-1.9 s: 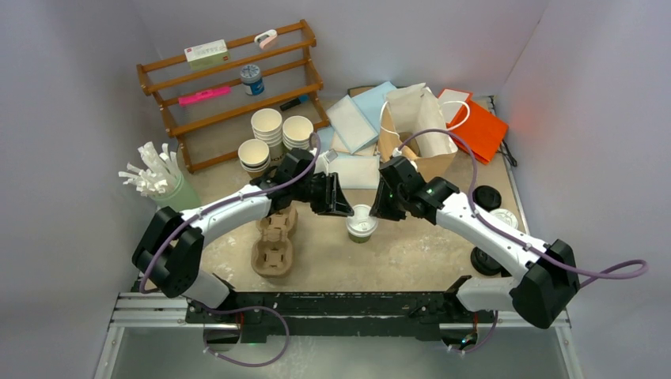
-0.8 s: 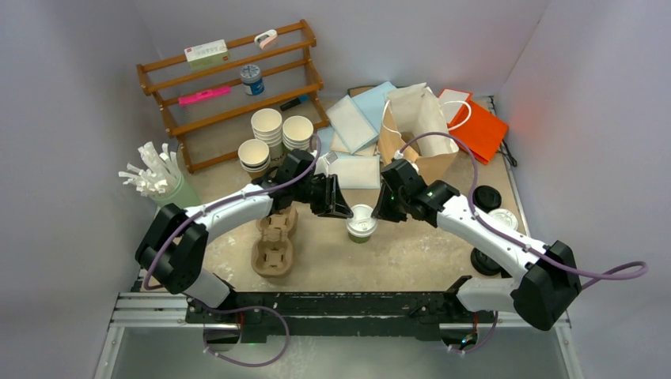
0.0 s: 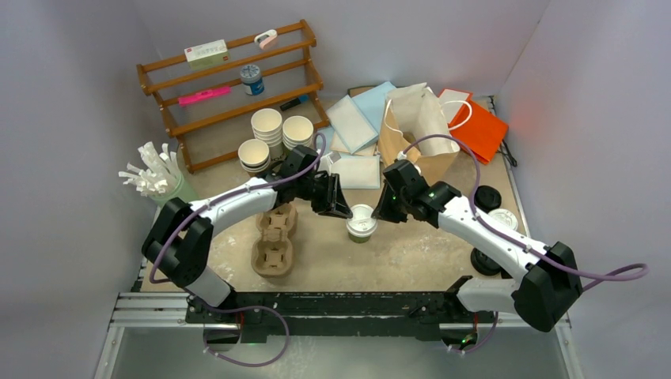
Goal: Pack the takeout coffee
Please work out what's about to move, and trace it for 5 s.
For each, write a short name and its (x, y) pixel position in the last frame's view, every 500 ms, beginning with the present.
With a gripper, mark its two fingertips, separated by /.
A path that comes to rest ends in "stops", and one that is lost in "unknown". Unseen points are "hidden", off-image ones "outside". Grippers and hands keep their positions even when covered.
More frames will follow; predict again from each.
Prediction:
robot's left gripper: (348, 217)/(352, 216) (354, 208)/(359, 207) (357, 205)/(364, 205) (354, 203)/(363, 202) (345, 205)/(353, 203) (345, 224)/(353, 221) (349, 222)/(356, 219) (352, 224)/(357, 222) (352, 224)/(357, 222) (353, 223)/(357, 221) (358, 212)/(364, 211)
robot's right gripper: (372, 218)/(375, 219) (374, 226)/(376, 226) (377, 235)/(382, 237) (377, 230)/(382, 231) (375, 221)/(380, 222) (376, 217)/(381, 218) (375, 217)/(379, 217) (376, 218)/(379, 218) (377, 220)/(379, 220) (377, 220)/(379, 221) (378, 229)/(385, 230)

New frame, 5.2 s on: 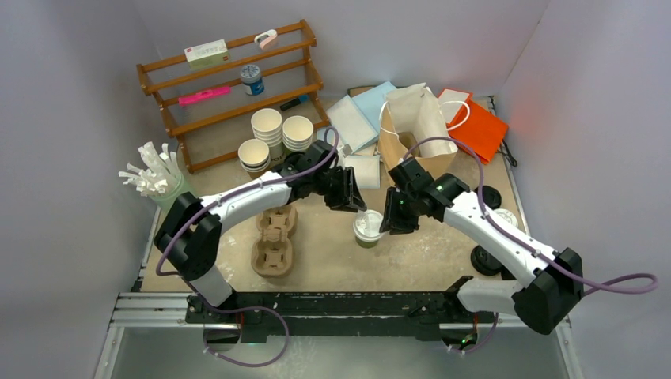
robot's left gripper: (358, 209)/(365, 207) (348, 207)/(356, 205) (352, 217)/(358, 215) (354, 220)/(359, 218) (354, 222)/(359, 221) (355, 221)/(359, 219) (364, 209)/(371, 207) (356, 210)/(362, 208) (357, 222)/(363, 220) stops
robot's right gripper: (381, 230)/(389, 231) (382, 224)/(389, 225) (378, 218)/(384, 219) (379, 219)/(384, 220) (378, 221)/(383, 222) (378, 222)/(383, 223) (377, 232)/(392, 235) (380, 223)/(391, 223) (381, 222)/(388, 222) stops

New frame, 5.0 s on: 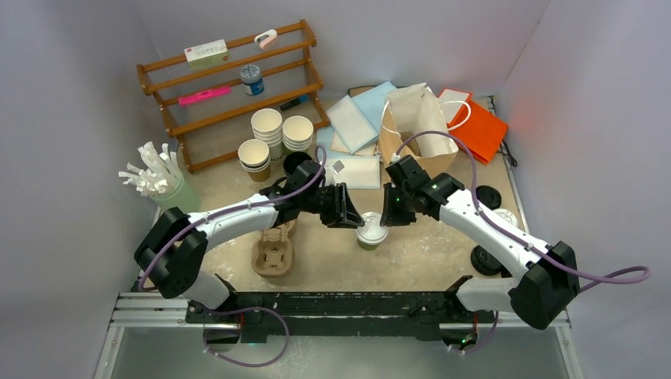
green coffee cup with white lid: (371, 230) (373, 230) (375, 230) (377, 229) (377, 229) (377, 229) (377, 229) (377, 229) (377, 220) (380, 155) (403, 111)
robot's left gripper: (358, 226)/(364, 224) (360, 225)/(365, 223) (362, 222)/(367, 220) (365, 216)/(372, 213) (352, 209)/(361, 206) (305, 192)/(324, 183) (300, 194)/(322, 184) (301, 195)/(323, 186) (302, 195)/(323, 186) (305, 180)/(325, 174) (346, 128)/(367, 125)
robot's right gripper: (381, 223)/(385, 224) (382, 225)/(387, 226) (384, 226)/(388, 227) (382, 226)/(397, 227) (370, 215)/(400, 212) (361, 223)/(391, 213) (362, 226)/(392, 217) (364, 227)/(392, 220) (365, 217)/(392, 211) (373, 153)/(402, 150) (421, 102)/(456, 109)

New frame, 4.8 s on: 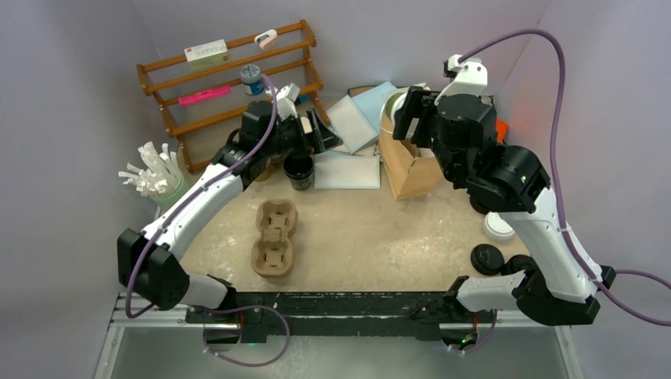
green coffee cup with white lid: (403, 111) hidden (415, 141) (412, 172) (403, 175) (400, 178) (395, 179) (373, 184) (358, 189) stops
brown paper bag with white handles: (414, 146) (414, 146) (414, 147) (400, 168) (382, 196) (375, 212) (377, 197) (365, 189) (358, 189) stops
robot's left gripper: (323, 145)/(342, 141) (376, 121)/(397, 120) (388, 122)/(389, 122) (380, 143)/(381, 143) (371, 165)/(373, 164) (394, 145)/(395, 145) (350, 146)/(351, 146) (326, 184)/(327, 183) (298, 153)/(321, 154) (319, 126)/(336, 133) (335, 126)/(346, 137)
robot's right gripper: (400, 111)/(434, 113) (422, 105)/(454, 112) (404, 127)/(434, 133) (404, 161)/(433, 168) (389, 165)/(417, 170) (390, 168)/(418, 171) (393, 165)/(422, 165) (355, 178)/(382, 174) (342, 181)/(369, 175) stops

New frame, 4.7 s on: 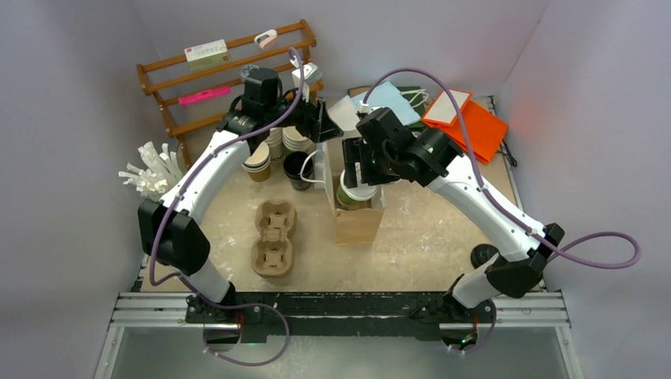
green coffee cup with white lid: (356, 191) (364, 191) (371, 193) (373, 193) (376, 194) (388, 203) (397, 200) (392, 210) (390, 222) (393, 225) (396, 227)
brown paper bag with white handles: (356, 189) (359, 191) (362, 189) (369, 193) (377, 198) (395, 198) (399, 192) (397, 203) (397, 212) (397, 205) (398, 202)
robot's left gripper: (330, 120)/(343, 132) (338, 132)/(344, 137) (332, 135)/(332, 136) (336, 138)/(337, 138) (356, 146)/(356, 146) (366, 150)/(367, 150) (372, 144)/(372, 144) (367, 153)/(368, 153) (363, 170)/(363, 171) (370, 159)/(371, 160) (387, 147)/(387, 147)
robot's right gripper: (348, 180)/(375, 175) (348, 182)/(376, 178) (360, 184)/(388, 179) (356, 190)/(382, 181) (360, 190)/(387, 181) (378, 199)/(405, 194) (385, 194)/(413, 191) (374, 209)/(402, 206) (381, 217)/(409, 213) (379, 223)/(406, 215) (382, 229)/(409, 220)

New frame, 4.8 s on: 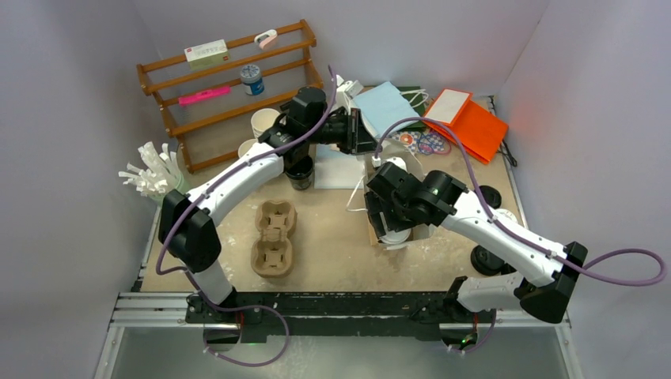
green coffee cup with white lid: (394, 227) (398, 226) (403, 224) (404, 220) (404, 217) (404, 214) (414, 217) (411, 222) stops
brown paper bag with white handles: (397, 201) (399, 204) (401, 207) (403, 202) (404, 199) (409, 198) (414, 198) (412, 204) (410, 210) stops
robot's left gripper: (381, 147)/(382, 147) (393, 148)/(394, 148) (389, 152)/(389, 153) (388, 150)/(389, 151) (387, 146)/(388, 147) (393, 144)/(394, 145) (393, 147)/(393, 148) (391, 151)/(391, 152) (385, 160)/(386, 161) stops
robot's right gripper: (380, 228)/(407, 220) (386, 227)/(413, 220) (390, 224)/(418, 217) (389, 220)/(417, 214) (391, 215)/(419, 209) (391, 210)/(419, 205) (401, 214)/(429, 208) (398, 219)/(426, 213) (394, 233)/(420, 227) stops

